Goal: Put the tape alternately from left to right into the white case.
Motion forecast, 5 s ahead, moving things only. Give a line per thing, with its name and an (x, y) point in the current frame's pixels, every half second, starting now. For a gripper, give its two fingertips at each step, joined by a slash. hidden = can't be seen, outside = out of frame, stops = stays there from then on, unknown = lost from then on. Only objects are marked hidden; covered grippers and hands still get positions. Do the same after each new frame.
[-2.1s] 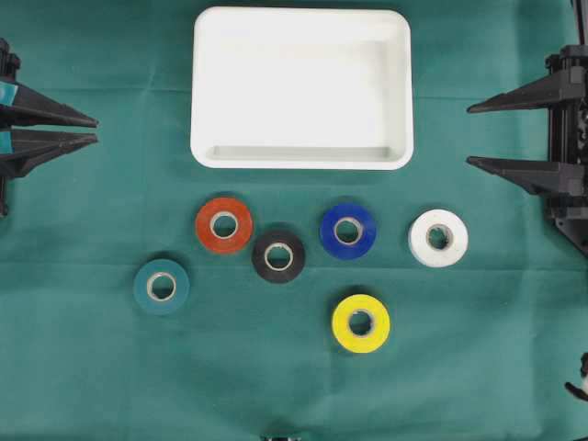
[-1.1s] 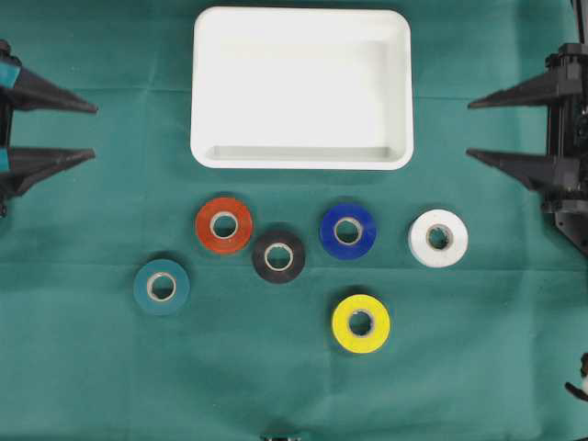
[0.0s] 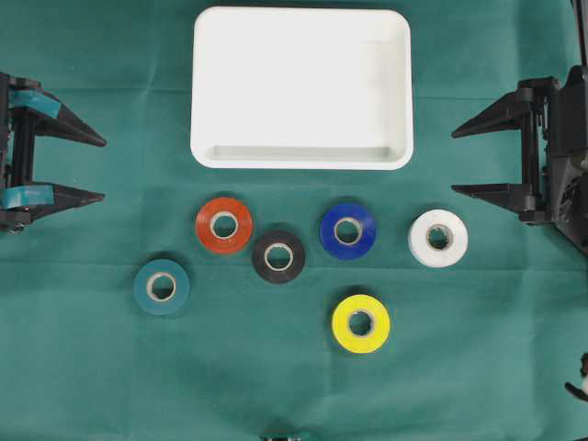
robot's left gripper: (99, 130)/(97, 194) (98, 129)/(96, 194) (99, 129)/(96, 193) (99, 129)/(96, 193) (93, 127)/(89, 192) stops
robot's right gripper: (453, 182)/(454, 122) (454, 219)/(446, 157) (411, 233)/(402, 172) (332, 266)/(320, 207) (295, 278)/(284, 220) (305, 291)/(293, 235) (300, 293)/(288, 237) (292, 296)/(280, 242) (286, 298)/(274, 245) (278, 273)/(276, 268) (277, 271)/(275, 265)

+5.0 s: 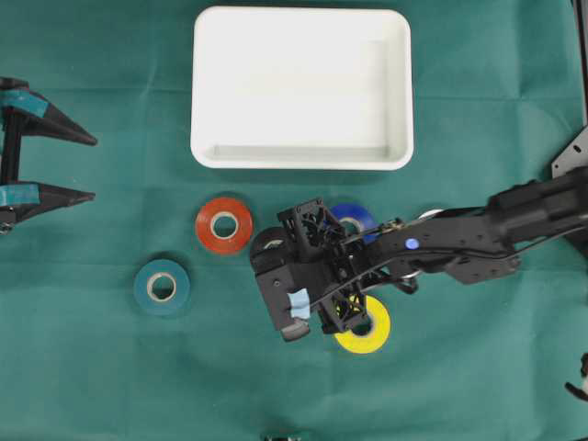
black tape roll: (277, 253) hidden hidden hidden hidden hidden (358, 129) stops
robot's left gripper: (89, 128)/(85, 193) (89, 129)/(85, 193) (89, 128)/(85, 193) (89, 128)/(85, 193) (88, 127)/(86, 191) (88, 128)/(86, 191) (88, 128)/(86, 191) (88, 127)/(86, 191) (88, 128)/(86, 191) (88, 127)/(86, 191) (87, 168)/(72, 234)
robot's right gripper: (277, 271)/(275, 265) (279, 250)/(278, 243) (278, 166)/(278, 160) (301, 139)/(302, 133) (342, 141)/(343, 135) (347, 141)/(349, 131) (343, 150)/(351, 112) (368, 147)/(376, 107) (422, 154)/(428, 113) (441, 157)/(446, 115) (440, 158)/(444, 117)

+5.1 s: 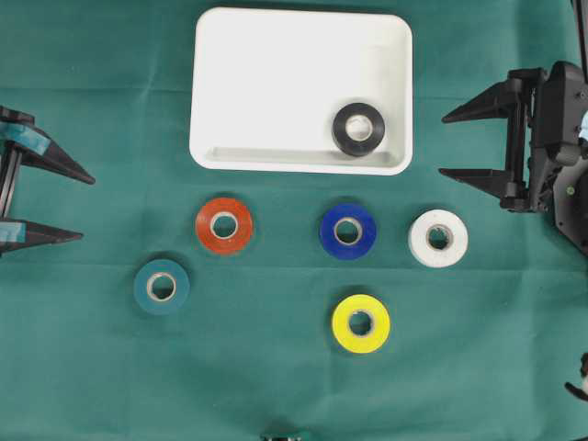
red tape roll: (223, 225) (223, 225) (223, 225) (223, 225) (223, 225) (225, 224) (228, 223) (231, 222) (235, 185) (233, 140) (233, 117)
robot's left gripper: (88, 169)/(73, 234) (142, 181)/(130, 245) (210, 195)/(201, 257) (209, 201)/(204, 259) (223, 205)/(216, 262) (229, 210)/(222, 263) (227, 229)/(225, 243) (231, 225)/(229, 241) (237, 189)/(236, 206) (234, 115)/(235, 131) (238, 120)/(239, 135)

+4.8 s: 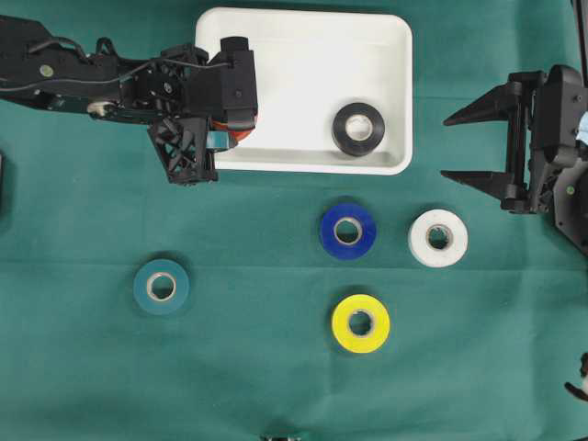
red tape roll: (231, 115) (235, 119) (243, 124) stops
robot's left gripper: (234, 116)/(235, 131) (237, 119)/(238, 134) (239, 101)/(240, 150) (238, 80)/(240, 135) (196, 92)/(198, 147) (135, 93)/(139, 150) (126, 105)/(128, 162) (127, 113)/(126, 170) (127, 115)/(126, 172) (127, 116)/(126, 173) (121, 116)/(119, 173)
robot's right gripper: (442, 161)/(446, 119) (442, 161)/(446, 119) (442, 161)/(446, 120) (443, 161)/(447, 120) (443, 161)/(447, 120) (444, 162)/(448, 121) (444, 163)/(448, 122) (452, 207)/(448, 165) (460, 232)/(450, 190) (443, 262)/(429, 220) (380, 305)/(364, 263)

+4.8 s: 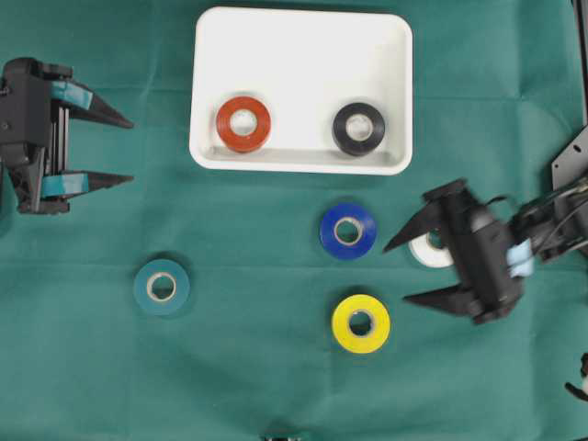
yellow tape roll: (360, 323) (360, 323) (360, 323) (360, 323) (360, 323) (359, 322) (356, 315) (351, 306) (332, 207) (340, 114) (360, 59)
robot's left gripper: (125, 116)/(124, 173) (112, 114)/(111, 172) (111, 116)/(110, 173) stops
robot's right gripper: (400, 291)/(384, 249) (353, 320)/(336, 279) (363, 308)/(350, 268) (359, 310)/(346, 270) (353, 313)/(341, 276) (347, 298)/(345, 292) (343, 303)/(341, 297) (341, 284)/(340, 277) (325, 170)/(325, 164) (337, 75)/(339, 69) (358, 28)/(361, 22)

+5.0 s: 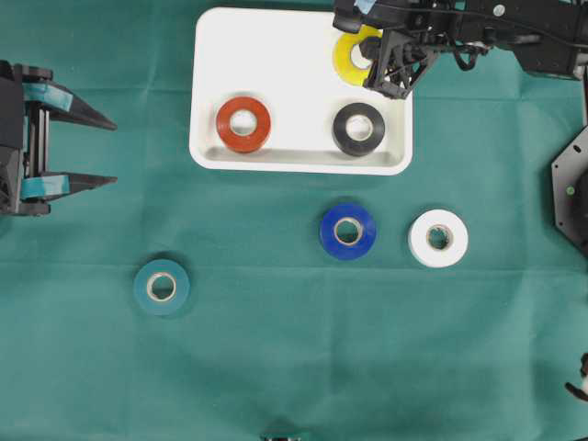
yellow tape roll: (360, 58) (363, 70) (364, 71) (362, 75) stops
robot's left gripper: (109, 117)/(108, 174) (109, 117)/(108, 174) (109, 118)/(108, 174) (108, 119)/(107, 175) (107, 118)/(107, 174) (100, 116)/(100, 173) (100, 116)/(100, 173) (100, 116)/(100, 173) (101, 134)/(96, 191) (94, 174)/(80, 228) (139, 199)/(124, 249)
robot's right gripper: (358, 28)/(361, 22) (359, 43)/(362, 38) (360, 43)/(362, 37) (354, 58)/(372, 20) (385, 50)/(404, 10) (425, 60)/(446, 20) (430, 100)/(443, 56) (454, 181)/(452, 133) (452, 186)/(449, 138) stops

